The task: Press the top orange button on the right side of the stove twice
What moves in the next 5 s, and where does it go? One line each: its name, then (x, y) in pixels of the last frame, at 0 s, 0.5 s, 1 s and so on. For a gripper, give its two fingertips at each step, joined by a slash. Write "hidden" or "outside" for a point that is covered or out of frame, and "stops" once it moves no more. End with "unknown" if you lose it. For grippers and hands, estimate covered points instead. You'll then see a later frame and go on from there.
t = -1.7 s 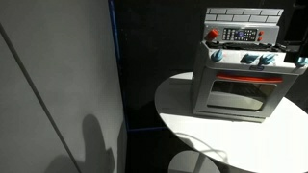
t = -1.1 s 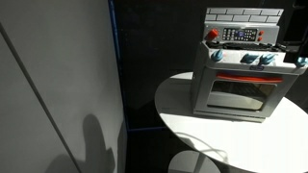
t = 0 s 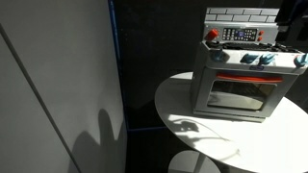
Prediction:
robot gripper: (281, 39)/(299, 42) (278, 35)/(299, 37) (276, 30)/(299, 33) (274, 27)/(299, 29) (274, 28)/(299, 30) (271, 29)/(297, 31) (269, 29)/(295, 31) (266, 30)/(292, 32) (263, 31)/(289, 33) (261, 32)/(286, 34) (259, 33)/(284, 34)

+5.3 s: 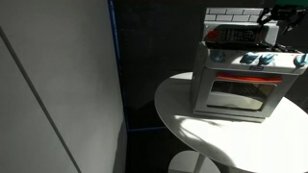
robot gripper: (259, 33)/(283, 34) (259, 33)/(283, 34) (259, 33)/(283, 34) (260, 33)/(285, 35) (262, 32)/(288, 34) (264, 33)/(290, 34) (264, 33)/(290, 35) (264, 34)/(289, 35) (263, 34)/(288, 36) stops

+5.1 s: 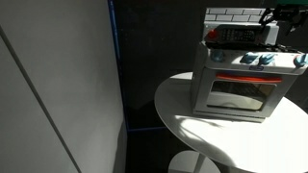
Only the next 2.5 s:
robot gripper: (261, 33)/(286, 35) (260, 33)/(285, 35) (260, 33)/(285, 35) (261, 33)/(287, 35) (271, 27)/(299, 29) outside

